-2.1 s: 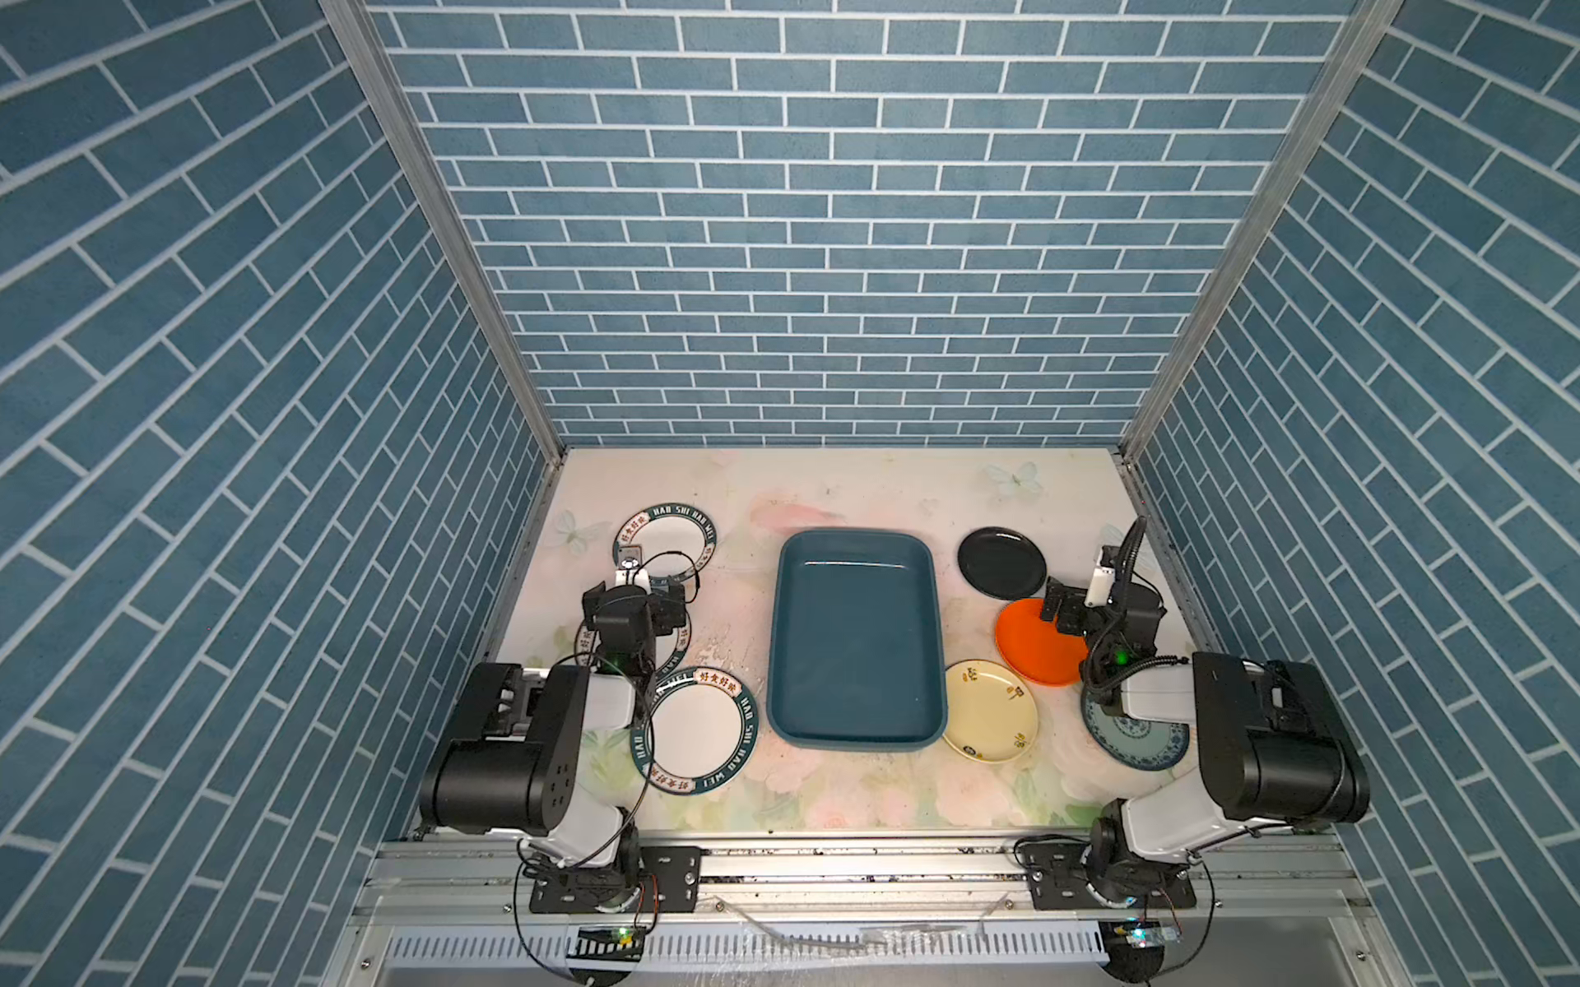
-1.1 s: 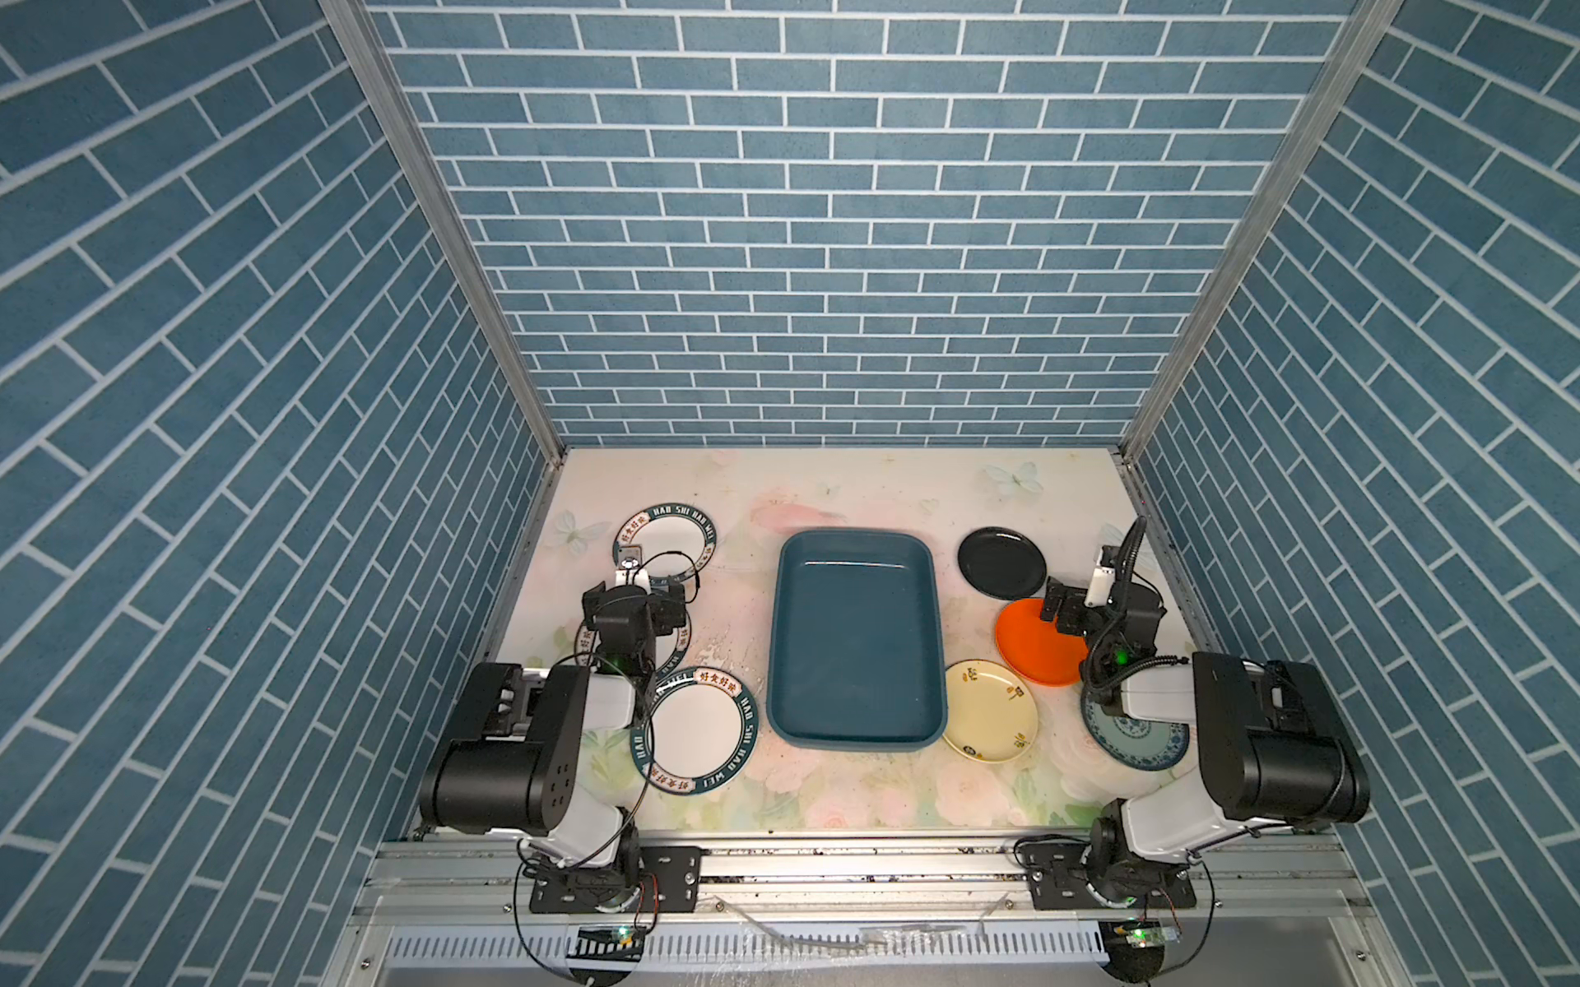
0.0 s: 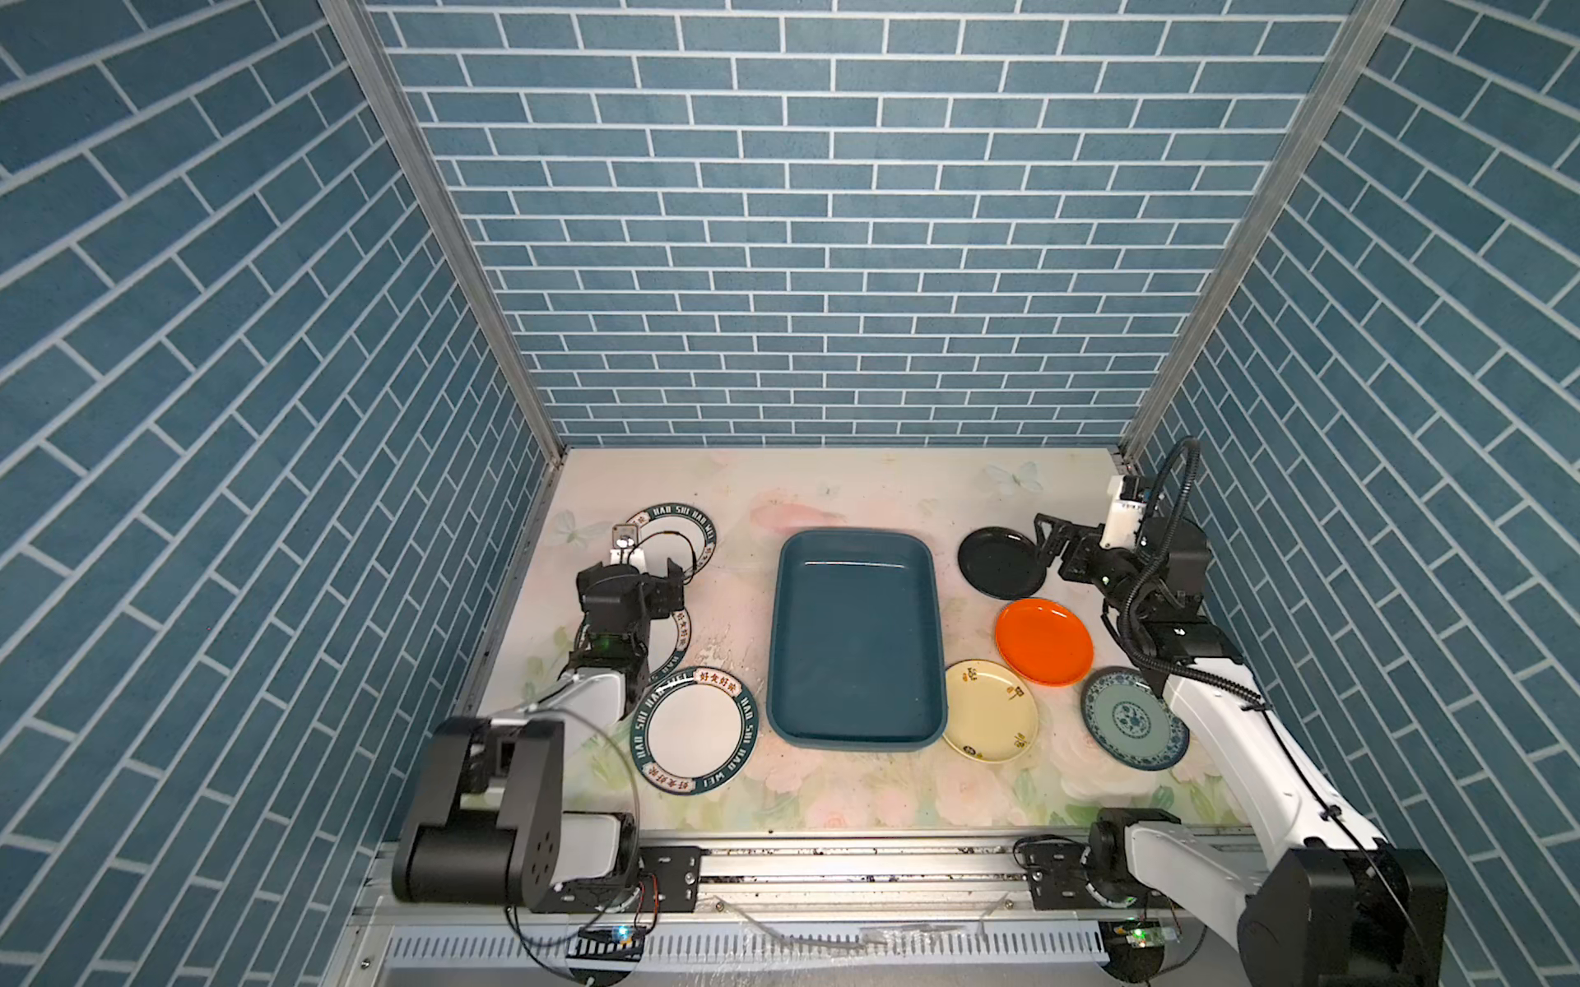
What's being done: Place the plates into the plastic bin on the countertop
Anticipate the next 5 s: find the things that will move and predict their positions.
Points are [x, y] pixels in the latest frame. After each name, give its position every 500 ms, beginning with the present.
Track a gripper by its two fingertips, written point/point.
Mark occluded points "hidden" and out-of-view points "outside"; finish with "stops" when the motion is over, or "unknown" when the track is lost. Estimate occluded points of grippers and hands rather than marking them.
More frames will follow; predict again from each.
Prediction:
robot's left gripper: [605, 566]/[669, 563] [704, 527]/[766, 519] [783, 588]/[841, 580] [755, 571]/[817, 563] [654, 567]/[703, 532] [605, 564]/[639, 522] [600, 568]/[623, 528] [607, 571]/[629, 536] [614, 567]/[631, 541] stops
robot's right gripper: [1039, 518]/[1095, 528] [936, 545]/[974, 558] [942, 542]/[981, 564] [941, 537]/[994, 560] [891, 505]/[936, 524] [803, 485]/[834, 491] [764, 502]/[792, 502] stops

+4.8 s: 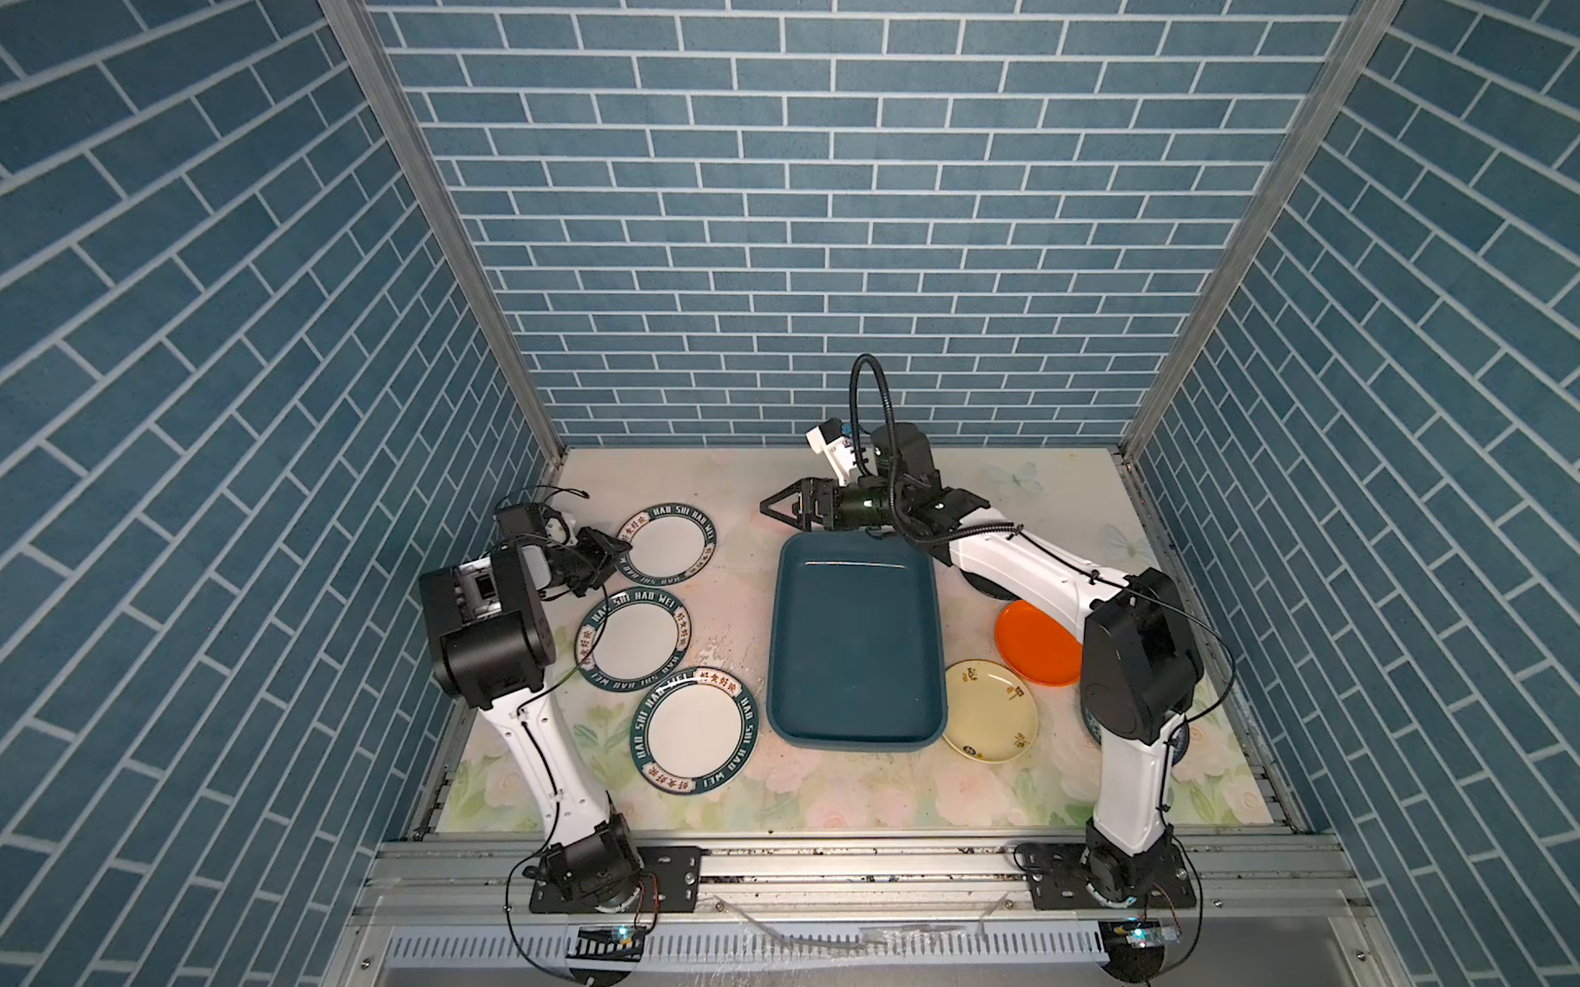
white plate with green lettered rim: [664, 543] [667, 539] [669, 535] [672, 499] [718, 482] [787, 509] [844, 569] [862, 612] [864, 630] stops
robot's left gripper: [621, 561]/[630, 546] [627, 555]/[629, 552] [627, 550]/[628, 548] [626, 513]/[628, 510] [663, 492]/[665, 490] [728, 506]/[730, 504] [804, 558]/[806, 557] [818, 590]/[821, 590] [822, 607]/[825, 607] [813, 612]/[830, 608] [804, 581]/[847, 576]
robot's right gripper: [760, 508]/[790, 509] [760, 508]/[790, 509] [762, 513]/[793, 515] [770, 508]/[802, 505] [784, 509]/[820, 503] [819, 496]/[862, 487] [859, 493]/[909, 487] [878, 492]/[931, 488] stops

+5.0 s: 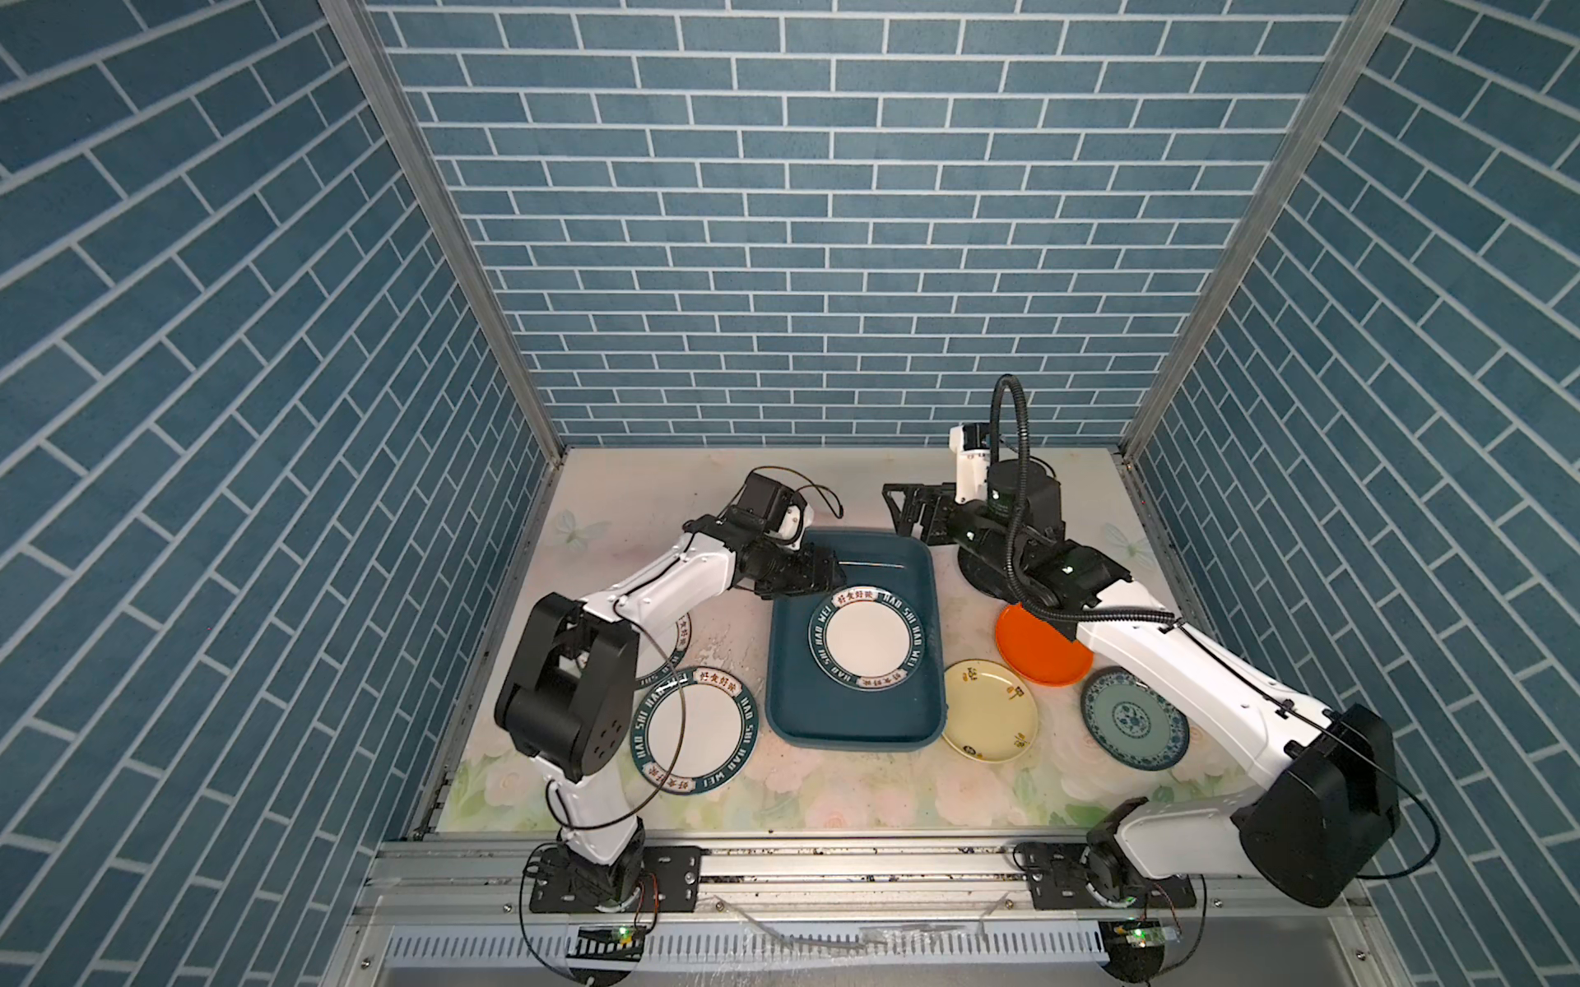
white plate with green lettered rim: [632, 639] [632, 639] [632, 639] [632, 639] [632, 639] [632, 639] [635, 636] [643, 624] [671, 586] [710, 551] [803, 562]
robot's left gripper: [805, 588]/[846, 582] [712, 556]/[761, 533] [608, 650]/[638, 597] [599, 701]/[612, 643] [609, 712]/[619, 662] [611, 689]/[617, 658] [614, 686]/[616, 677] [613, 676]/[614, 672] [599, 628]/[599, 625] [671, 584]/[672, 581] [755, 567]/[757, 565]
robot's right gripper: [888, 487]/[942, 487] [863, 486]/[913, 483] [776, 510]/[814, 499] [726, 542]/[756, 526] [728, 544]/[760, 528] [733, 550]/[767, 536] [734, 551]/[769, 537] [734, 550]/[769, 536] [744, 529]/[780, 512] [769, 503]/[810, 490] [850, 491]/[903, 489]

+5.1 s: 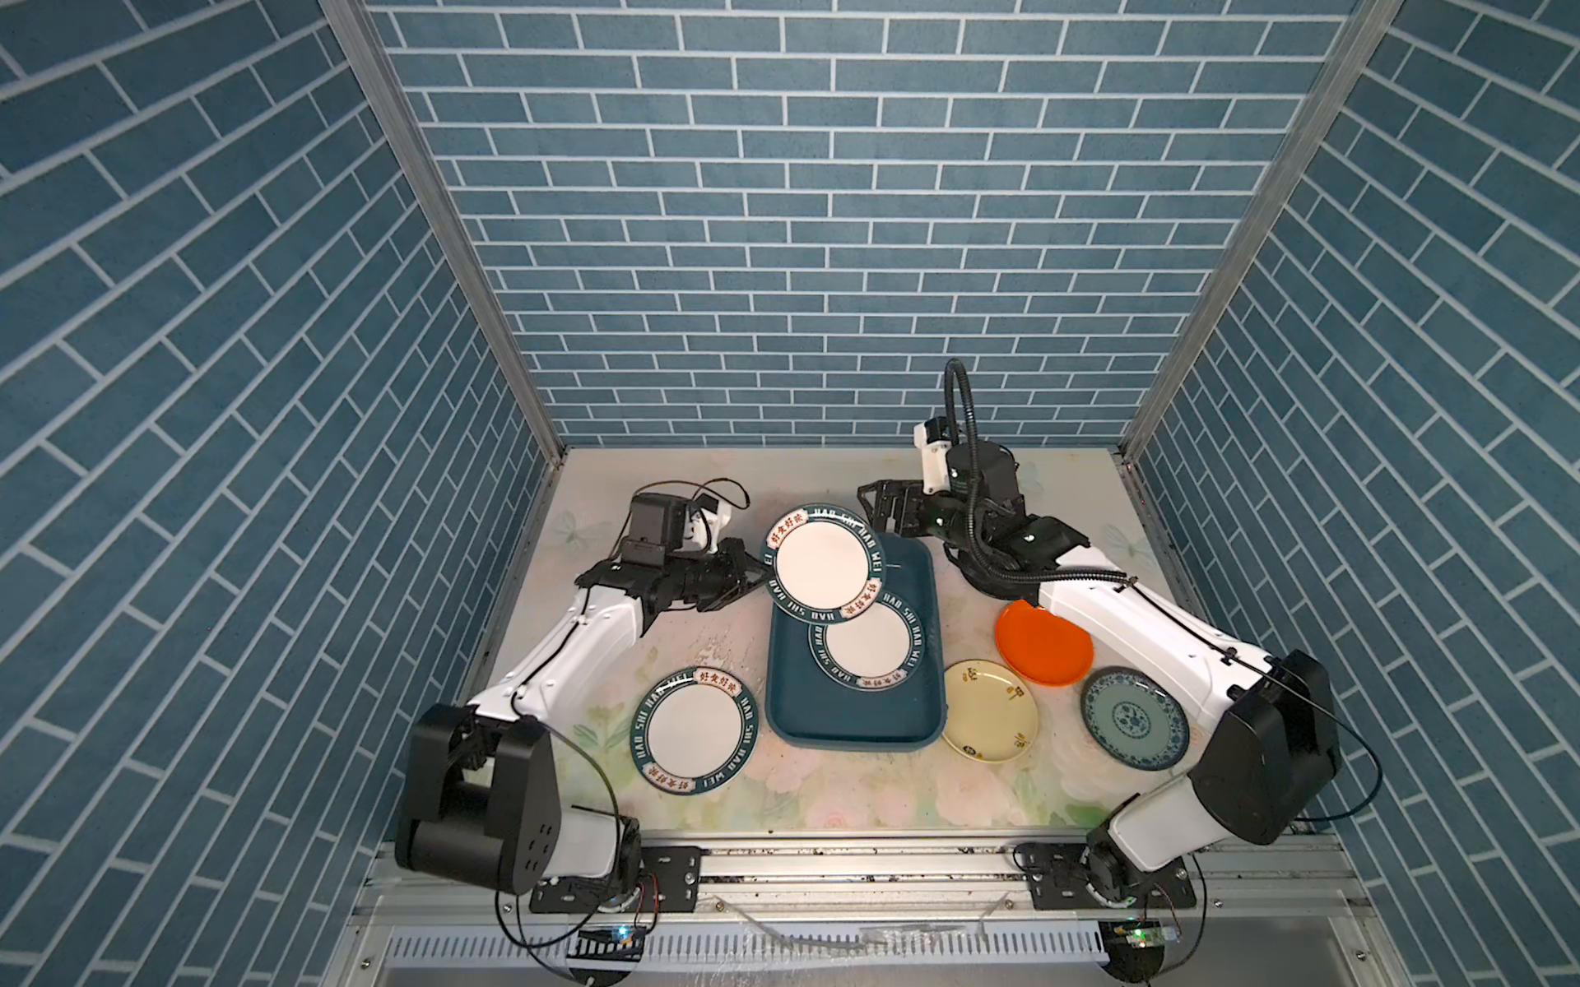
white plate with green lettered rim: [822, 565] [859, 602] [867, 631] stops
robot's left gripper: [772, 574]/[775, 572] [813, 596]/[816, 595] [824, 625]/[827, 624] [824, 628]/[829, 626] [812, 630]/[830, 624] [807, 602]/[836, 595] [729, 574]/[772, 558] [636, 666]/[684, 625] [626, 768]/[668, 706] [635, 800]/[672, 733] [664, 769]/[694, 705]
robot's right gripper: [861, 491]/[914, 490] [889, 492]/[945, 496] [898, 495]/[954, 499] [899, 497]/[954, 501] [899, 496]/[955, 501] [894, 497]/[949, 500] [854, 500]/[900, 498] [812, 507]/[851, 499] stops

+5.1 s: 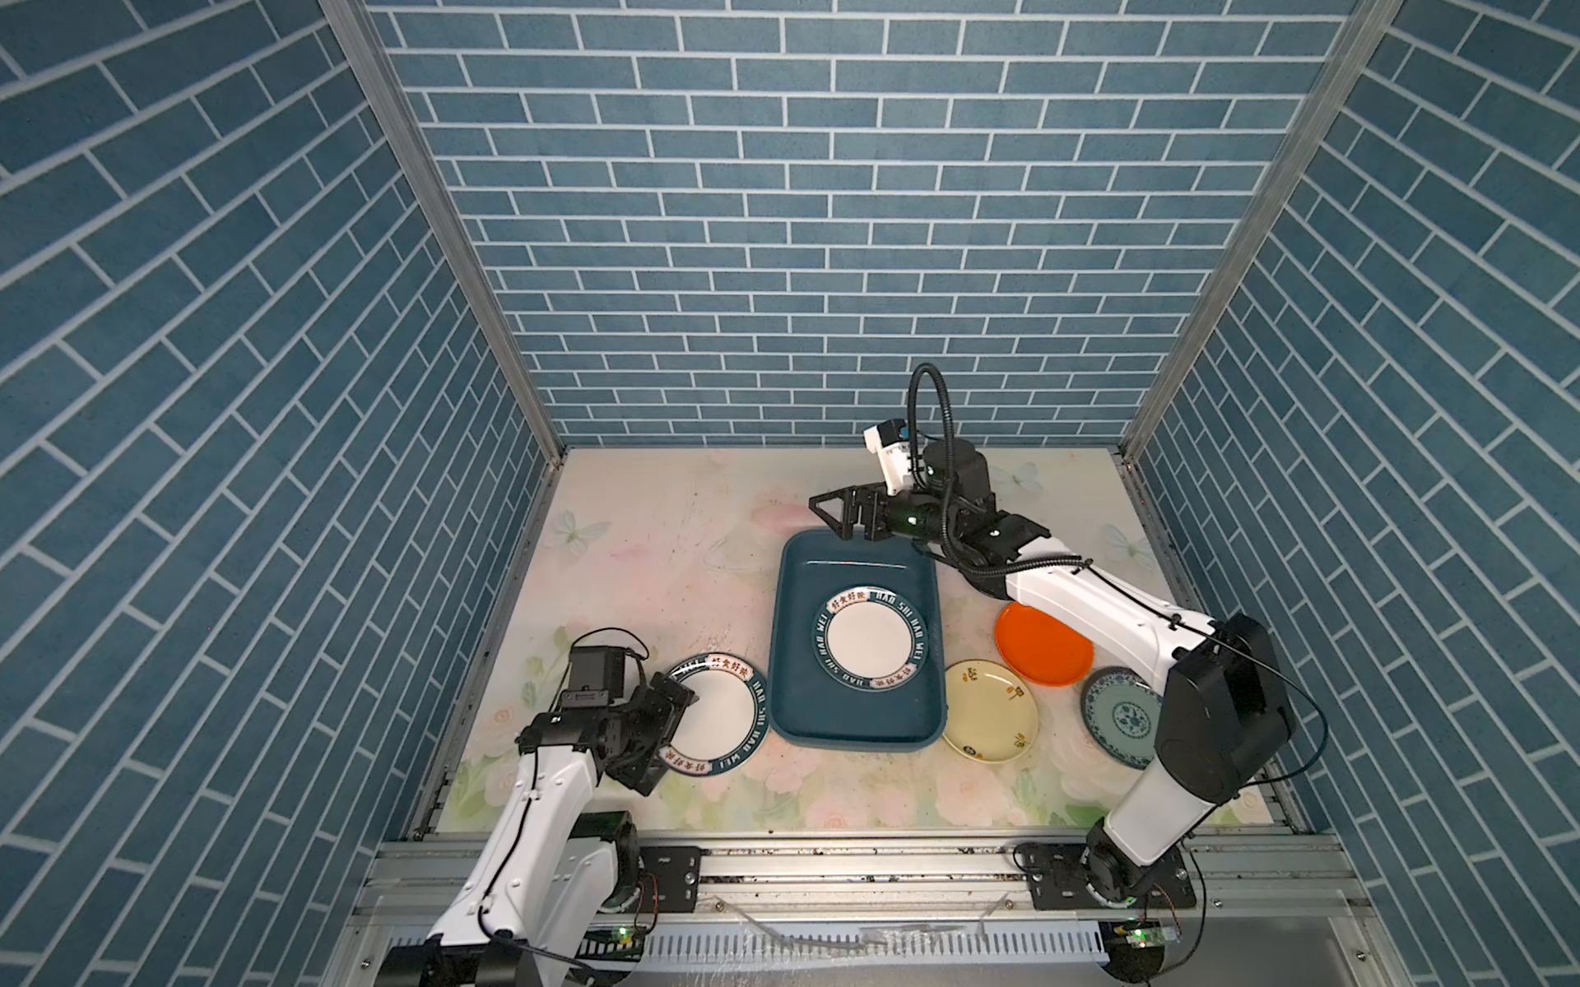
white plate with green lettered rim: [708, 713] [717, 671] [721, 641] [724, 635] [729, 621] [743, 578] [784, 558] [868, 582] [883, 615] [877, 621] [869, 623]
robot's left gripper: [669, 764]/[697, 700] [689, 714]/[711, 663] [702, 690]/[712, 666] [705, 685]/[707, 678] [702, 671]/[703, 668] [688, 614]/[689, 611] [753, 580]/[755, 578] [829, 601]/[832, 599] [839, 623]/[842, 622] [833, 629]/[836, 627] [822, 630]/[824, 628]
robot's right gripper: [811, 502]/[851, 494] [814, 506]/[856, 500] [816, 508]/[858, 502] [817, 508]/[859, 501] [817, 507]/[859, 501] [819, 504]/[862, 498] [858, 495]/[907, 493] [928, 505]/[984, 515] [946, 528]/[1004, 543] stops

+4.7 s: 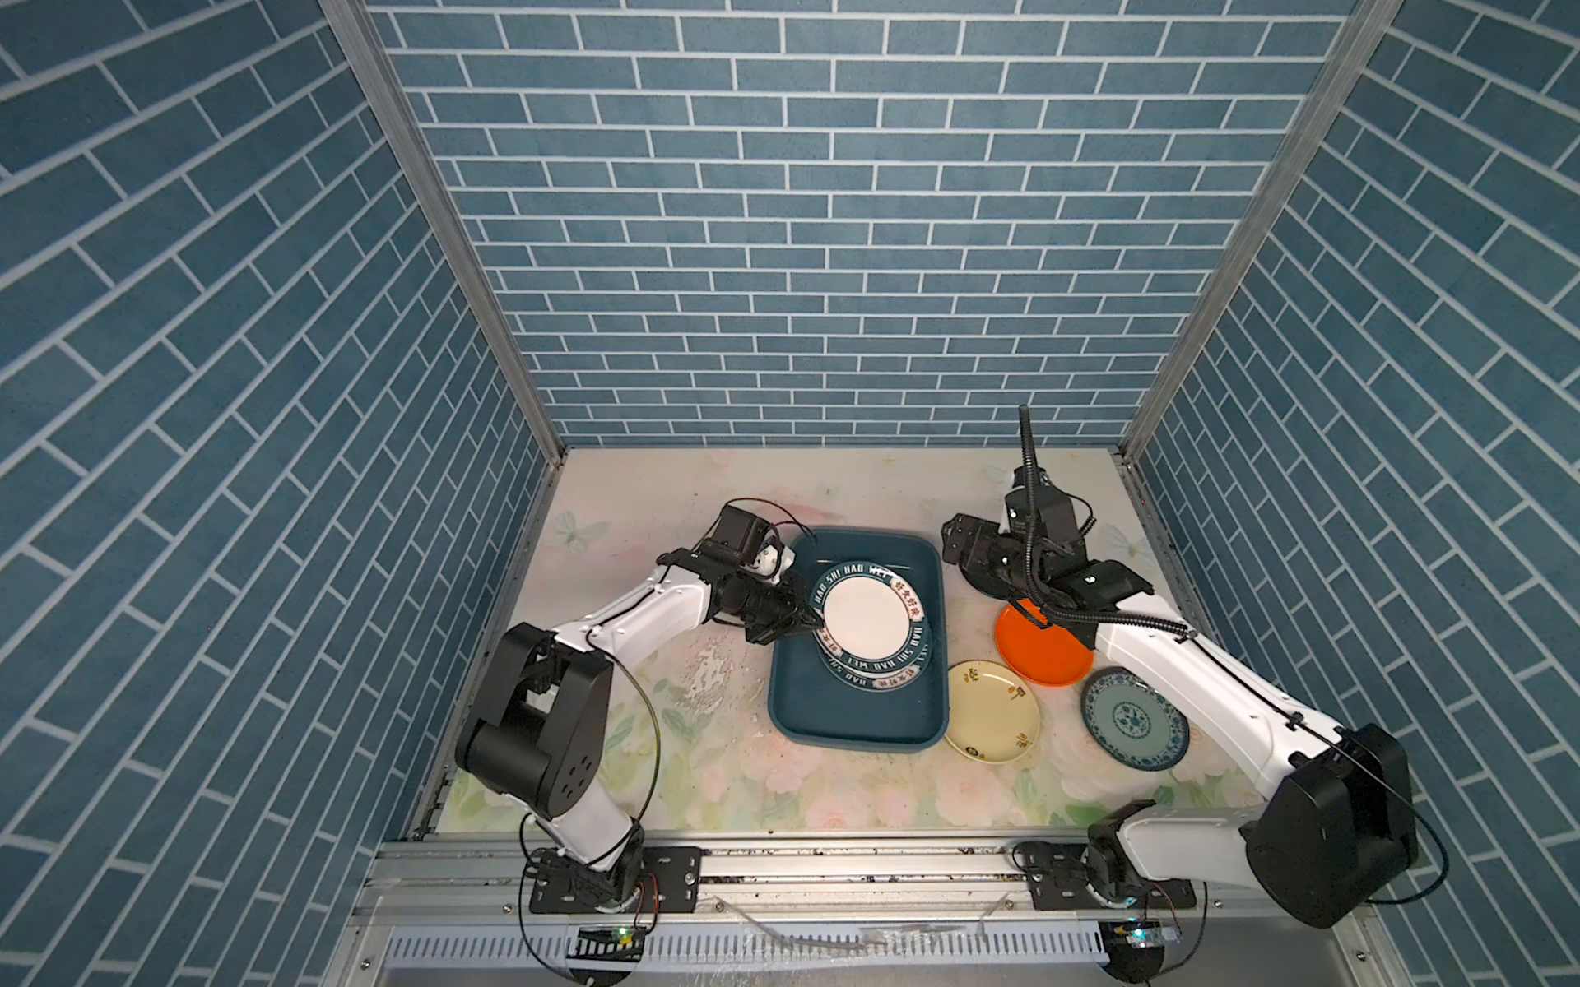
robot's left gripper: [821, 626]/[824, 624] [829, 635]/[832, 633] [826, 639]/[833, 636] [815, 638]/[844, 626] [798, 616]/[836, 603] [782, 583]/[824, 572] [747, 592]/[791, 581] [761, 590]/[806, 580] [882, 559]/[925, 562] [948, 552]/[995, 563] [938, 546]/[988, 559]
robot's right gripper: [946, 527]/[1003, 542] [940, 529]/[996, 544] [939, 541]/[994, 557] [935, 547]/[987, 565] [921, 565]/[970, 588] [899, 579]/[946, 602] [870, 568]/[915, 590] [880, 549]/[927, 571] [993, 554]/[1045, 582] [1041, 563]/[1083, 599] [1030, 564]/[1062, 595]

